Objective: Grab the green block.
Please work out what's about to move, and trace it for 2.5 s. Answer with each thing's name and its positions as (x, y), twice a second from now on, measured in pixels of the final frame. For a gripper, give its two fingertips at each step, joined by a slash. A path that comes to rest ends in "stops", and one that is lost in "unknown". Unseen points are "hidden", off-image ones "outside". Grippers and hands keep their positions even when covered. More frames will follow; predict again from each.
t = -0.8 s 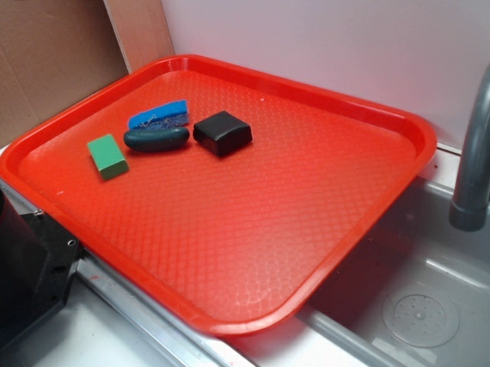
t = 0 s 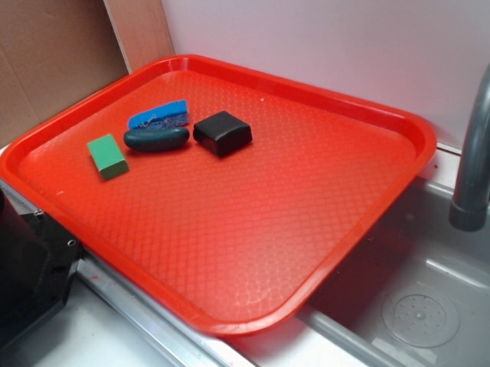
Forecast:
green block: (107, 157) (107, 157) (107, 157) (107, 157) (106, 158) (97, 158)
dark green toy cucumber: (156, 139) (156, 139) (156, 139) (161, 142) (158, 148) (156, 151)
robot's right gripper: outside (19, 50)/(86, 33) (39, 120)/(99, 95) (75, 155)/(129, 133) (79, 171)/(131, 152) (82, 170)/(120, 158)

